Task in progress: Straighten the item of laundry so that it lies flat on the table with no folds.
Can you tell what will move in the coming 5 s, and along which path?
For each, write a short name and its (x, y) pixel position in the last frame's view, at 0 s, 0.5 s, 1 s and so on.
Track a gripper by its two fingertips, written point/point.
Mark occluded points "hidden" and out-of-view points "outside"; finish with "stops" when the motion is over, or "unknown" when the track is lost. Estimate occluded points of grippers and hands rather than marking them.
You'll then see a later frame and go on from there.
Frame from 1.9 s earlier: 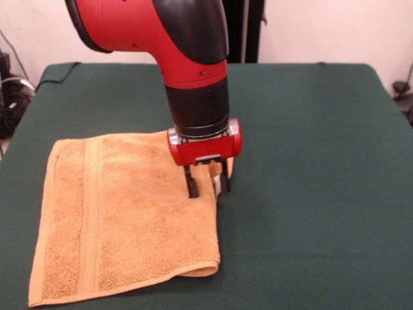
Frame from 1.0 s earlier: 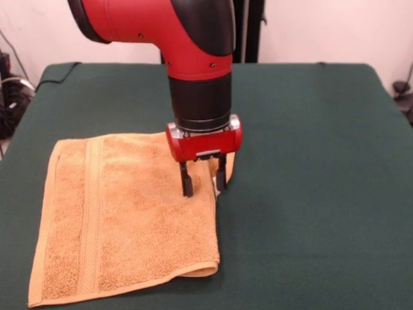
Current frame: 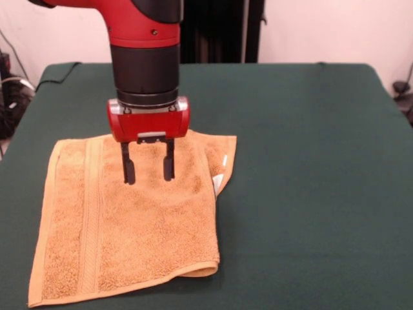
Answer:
orange towel: (130, 211) (130, 211) (130, 211) (130, 211) (130, 211) (130, 211) (130, 211) (130, 211) (130, 212) (132, 217) (134, 222)
gripper: (168, 179)/(140, 181) (164, 177)/(135, 180) (166, 177)/(137, 180) (166, 177)/(137, 180) (168, 177)/(140, 179) (192, 174)/(165, 178) (211, 173)/(185, 177) (214, 185)/(189, 189) (217, 199)/(192, 203) (214, 206)/(194, 209) (206, 217)/(203, 217)

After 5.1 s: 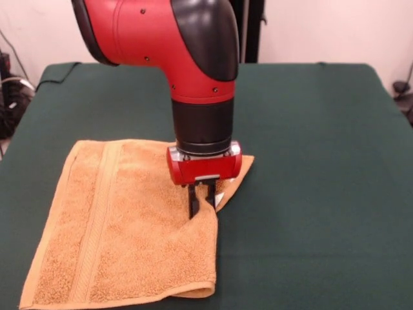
orange towel: (134, 223) (135, 221) (137, 207) (141, 191) (145, 170) (142, 171) (136, 174) (130, 174) (127, 174) (124, 174) (123, 174)
gripper: (206, 217)/(203, 218) (207, 213)/(204, 213) (203, 188)/(200, 188) (204, 165)/(201, 166) (204, 148)/(201, 149) (195, 151)/(192, 152) (180, 153)/(177, 154) (159, 158)/(156, 159) (158, 158)/(155, 159) (152, 162)/(149, 164) (148, 165)/(145, 166)

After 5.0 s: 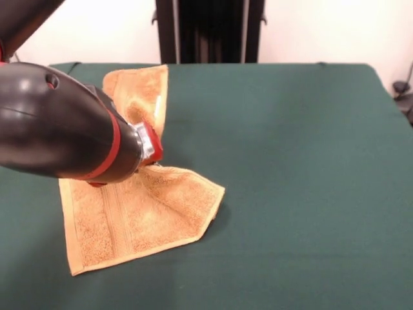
orange towel: (123, 174) (122, 186) stops
gripper: (152, 166)/(145, 169) (160, 171)/(136, 182) (160, 179)/(137, 189) (149, 178)/(125, 194) (49, 121)/(12, 134) outside outside (1, 18)/outside (64, 45)/(20, 46) (105, 59)/(66, 61) (145, 75)/(110, 78)

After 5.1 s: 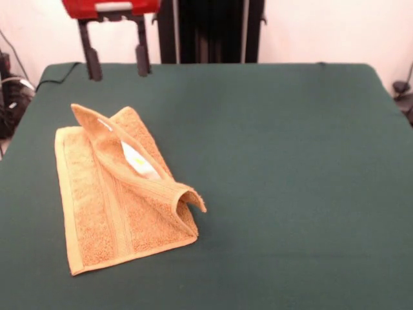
gripper: (143, 74)/(108, 77) (177, 89)/(144, 92) (214, 99)/(182, 102) (258, 119)/(226, 123) (270, 147)/(237, 151) (245, 147)/(211, 153) (175, 134)/(139, 138) (151, 128)/(113, 131) (172, 134)/(133, 140) (198, 139)/(160, 146) (217, 148)/(180, 156)

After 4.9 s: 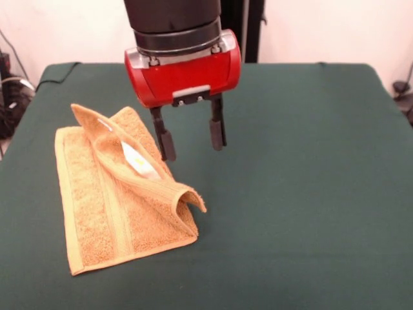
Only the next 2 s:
gripper: (217, 148)/(180, 156) (227, 171)/(192, 180) (227, 191)/(192, 200) (212, 168)/(175, 175) (179, 134)/(138, 138)

